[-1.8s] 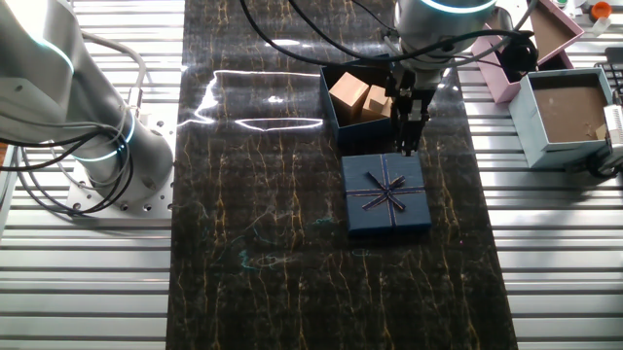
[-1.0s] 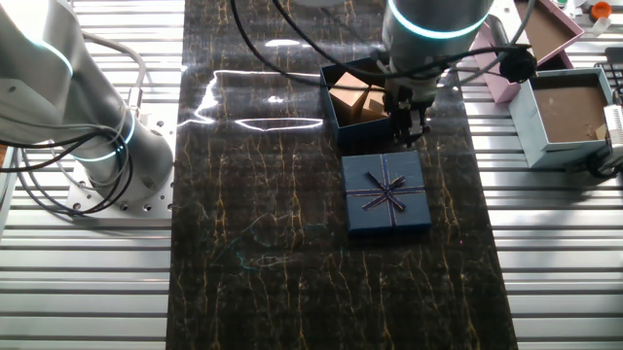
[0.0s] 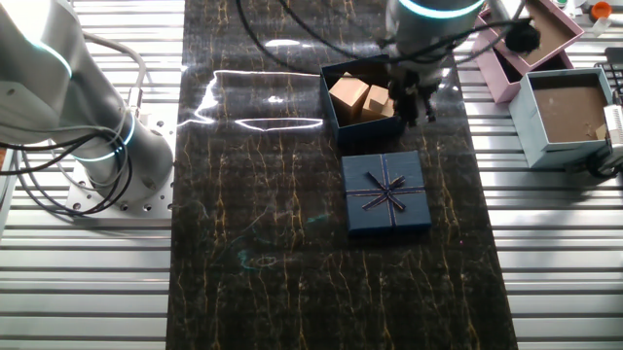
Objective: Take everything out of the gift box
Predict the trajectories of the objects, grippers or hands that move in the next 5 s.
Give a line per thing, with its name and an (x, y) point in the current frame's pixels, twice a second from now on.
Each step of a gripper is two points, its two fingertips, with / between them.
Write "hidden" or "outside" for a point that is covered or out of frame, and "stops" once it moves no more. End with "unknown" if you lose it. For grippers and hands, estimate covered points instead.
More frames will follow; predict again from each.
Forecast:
small wooden cube: (381, 99) (381, 99) (381, 99) (381, 99) (381, 99) (381, 99) (381, 98) (381, 97) (385, 104) (392, 123) (400, 142)
gripper: (401, 117)/(401, 117) (405, 113)/(405, 113) (406, 114)/(406, 114) (404, 113)/(404, 113) (394, 91)/(396, 93) (380, 89)/(394, 101) (372, 90)/(395, 108) (374, 90)/(393, 107) (384, 89)/(394, 98) (400, 120)/(411, 129) (398, 136)/(409, 144)

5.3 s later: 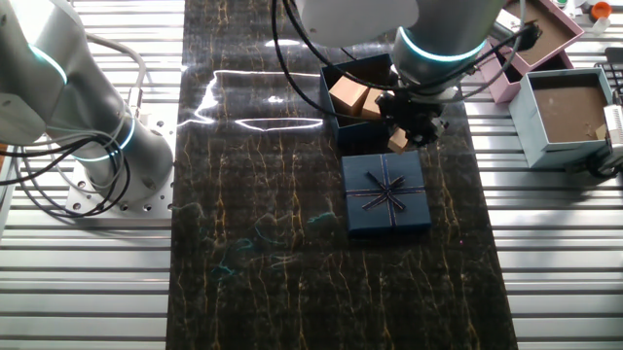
small wooden cube: (398, 141) (397, 142) (396, 142) (396, 142) (395, 144) (395, 151) (395, 159) stops
gripper: (397, 135)/(408, 143) (396, 136)/(407, 144) (395, 136)/(406, 144) (395, 136)/(406, 144) (395, 136)/(405, 144) (394, 145)/(404, 153) (394, 152)/(404, 160) (390, 144)/(408, 158) (380, 111)/(403, 133) (378, 92)/(394, 117) (377, 71)/(390, 95)

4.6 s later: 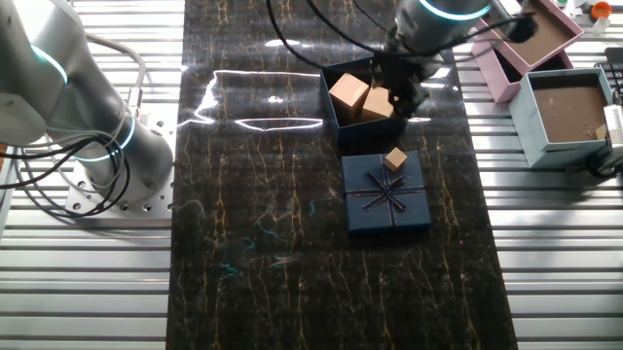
large wooden cube: (379, 107) (379, 107) (379, 107) (379, 107) (379, 108) (379, 107) (379, 105) (379, 103) (379, 101) (378, 98) (376, 92)
gripper: (377, 79)/(391, 104) (374, 72)/(387, 96) (371, 70)/(386, 100) (373, 78)/(379, 104) (376, 81)/(378, 112) (379, 82)/(382, 117) (379, 83)/(383, 117) (379, 86)/(383, 120) (379, 88)/(383, 119) (376, 82)/(381, 107) (375, 79)/(384, 105)

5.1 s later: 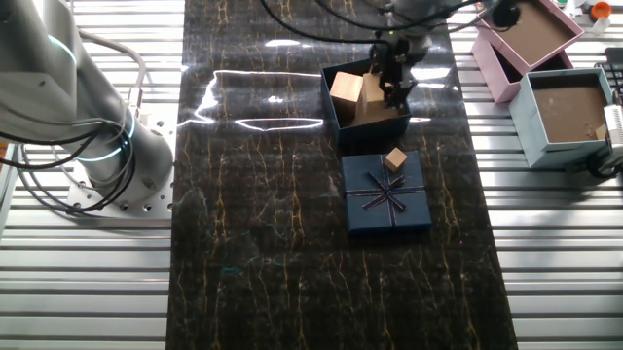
large wooden cube: (377, 93) (377, 113) (377, 134) (371, 154) (358, 166) (359, 168) (365, 165) stops
gripper: (375, 80)/(385, 106) (373, 97)/(388, 123) (372, 121)/(392, 144) (363, 142)/(387, 163) (347, 154)/(371, 174) (353, 156)/(377, 174) (361, 123)/(396, 153) (366, 108)/(398, 141) stops

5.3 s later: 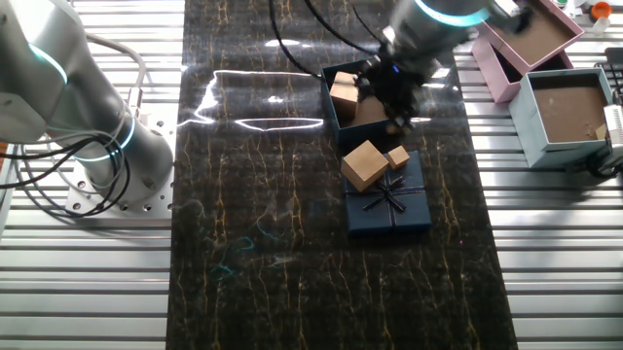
gripper: (359, 96)/(388, 124) (355, 85)/(377, 105) (351, 77)/(380, 99) (349, 77)/(379, 98) (350, 77)/(379, 99) (350, 77)/(379, 99) (349, 77)/(378, 98) (344, 76)/(367, 92) (340, 77)/(364, 92) (331, 75)/(363, 93) (330, 81)/(362, 98)

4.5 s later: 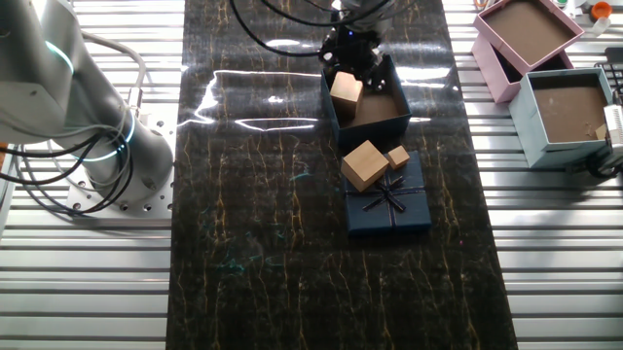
large wooden cube: (347, 94) (346, 95) (345, 96) (350, 94) (359, 89) (366, 93) (366, 123) (372, 141) stops
gripper: (331, 75)/(363, 93) (330, 81)/(362, 98) (332, 84)/(363, 101) (338, 85)/(360, 99) (347, 80)/(371, 96) (357, 79)/(383, 97) (356, 113)/(384, 130) (359, 131)/(388, 146) (360, 135)/(391, 147) (361, 137)/(392, 147) (354, 129)/(397, 143)

